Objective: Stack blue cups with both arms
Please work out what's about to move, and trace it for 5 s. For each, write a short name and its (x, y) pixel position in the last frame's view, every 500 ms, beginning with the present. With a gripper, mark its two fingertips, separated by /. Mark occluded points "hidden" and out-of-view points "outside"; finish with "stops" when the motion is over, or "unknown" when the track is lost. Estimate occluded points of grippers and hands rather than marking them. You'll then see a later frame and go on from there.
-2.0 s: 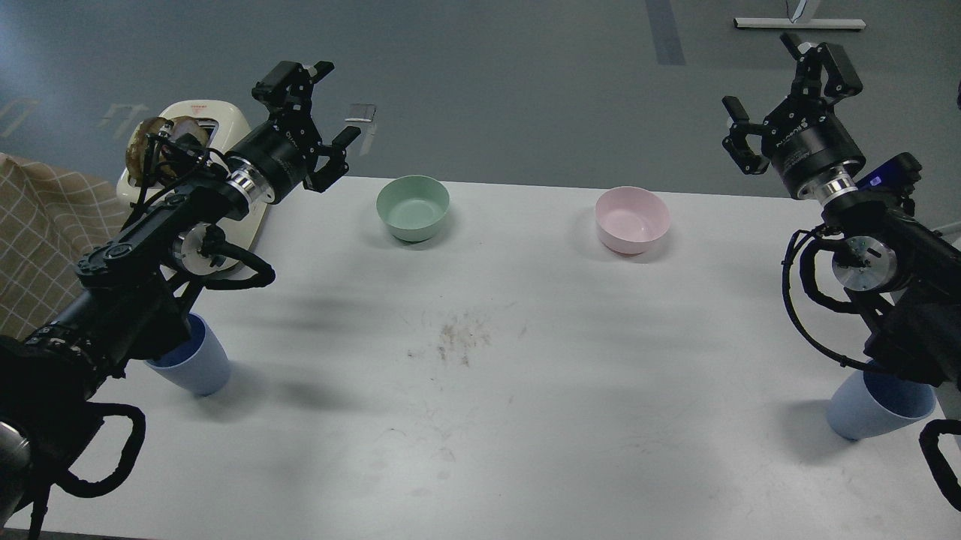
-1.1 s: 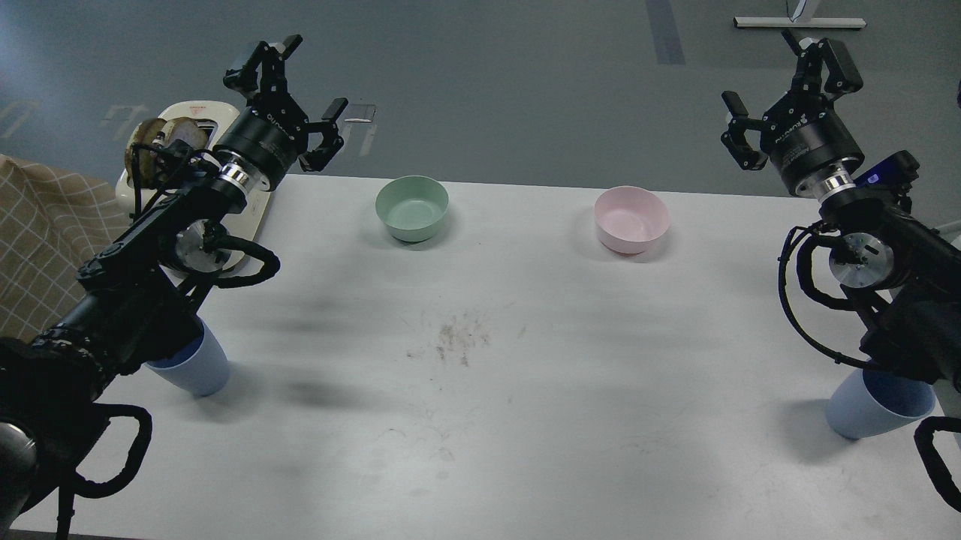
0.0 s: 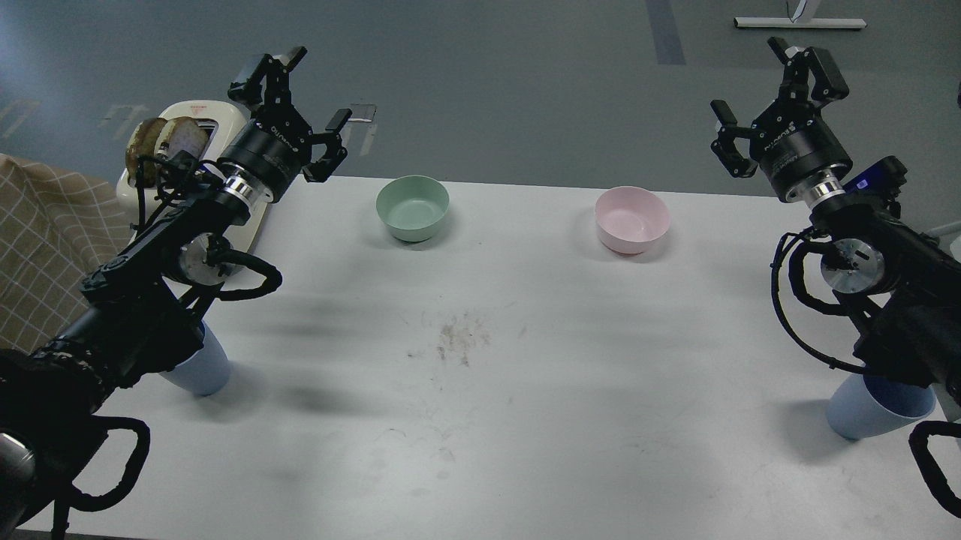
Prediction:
blue cup: (186, 354) (186, 354) (186, 354) (186, 354) (186, 354) (186, 354) (186, 354) (188, 354) (199, 348) (273, 295) (462, 264)
robot's left gripper: (299, 52)/(342, 108) (301, 53)/(343, 108) (307, 42)/(347, 100) outside/(289, 55) (243, 159)/(202, 151) (187, 296)/(138, 278) (178, 317)/(130, 302) (179, 333)/(153, 326) (169, 330)/(169, 330) (218, 269)/(218, 269) (449, 228)/(449, 228)
robot's right gripper: (775, 43)/(719, 100) (771, 44)/(716, 101) (769, 45)/(714, 101) (773, 43)/(718, 100) (766, 38)/(712, 96) (760, 39)/(707, 97) (758, 44)/(706, 102) (760, 47)/(708, 104) (759, 49)/(706, 106) outside/(713, 61) outside

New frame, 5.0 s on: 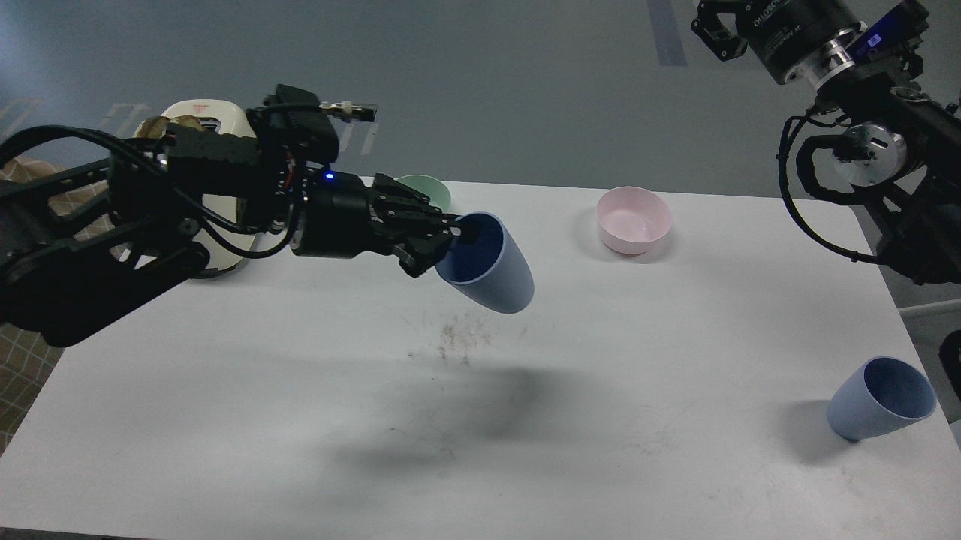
blue cup: (486, 262) (557, 321) (550, 333) (545, 340) stops
robot's left gripper: (472, 231)/(472, 231) (554, 292)/(554, 292) (548, 306)/(548, 306) (549, 333)/(529, 293) (591, 238)/(553, 196) (527, 2)/(493, 44) outside/(459, 32) outside/(459, 45) outside/(460, 62) (461, 2)/(459, 69) (468, 14)/(466, 80)
robot's right gripper: outside outside outside outside outside (809, 30)/(805, 91) (870, 319)/(924, 321) (927, 370)/outside (905, 384)/(959, 379) (900, 402)/(912, 401) (897, 402)/(897, 402)

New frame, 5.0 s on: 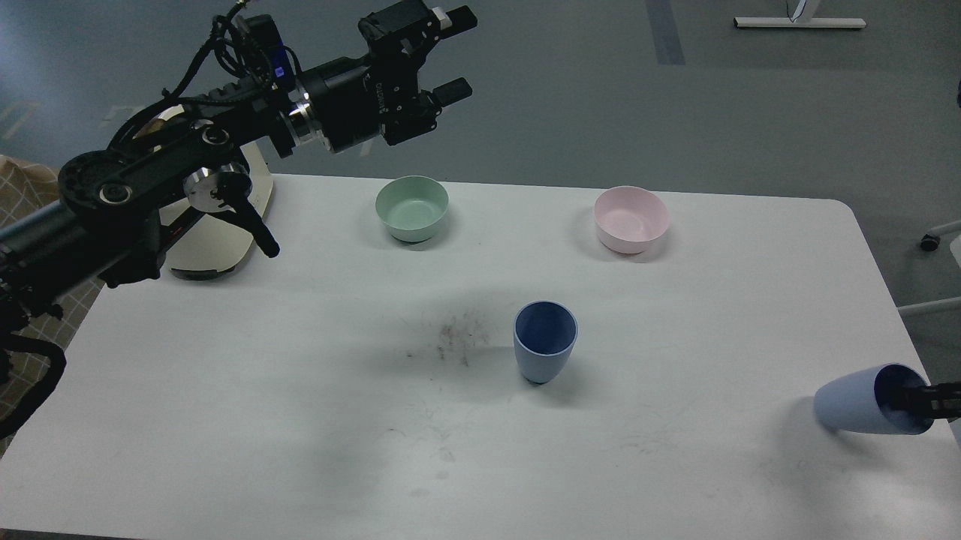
blue cup: (872, 401) (850, 294) (712, 222) (592, 270) (568, 276) (559, 289) (556, 301) (550, 318) stops
robot's left gripper: (468, 13)/(466, 79) (463, 17)/(460, 82) (450, 14)/(449, 79) (435, 2)/(436, 69) (434, 1)/(436, 68) (427, 2)/(429, 69) (426, 2)/(428, 69) (427, 3)/(428, 69) outside/(410, 50) (363, 17)/(380, 81) unknown
robot's right gripper: (896, 403)/(896, 403) (876, 295)/(876, 295) (744, 215)/(744, 215) (615, 259)/(615, 259) (579, 261)/(579, 261) (576, 274)/(576, 274) (569, 286)/(571, 284) (557, 300)/(592, 262) (563, 109)/(614, 105) outside/(712, 33) unknown

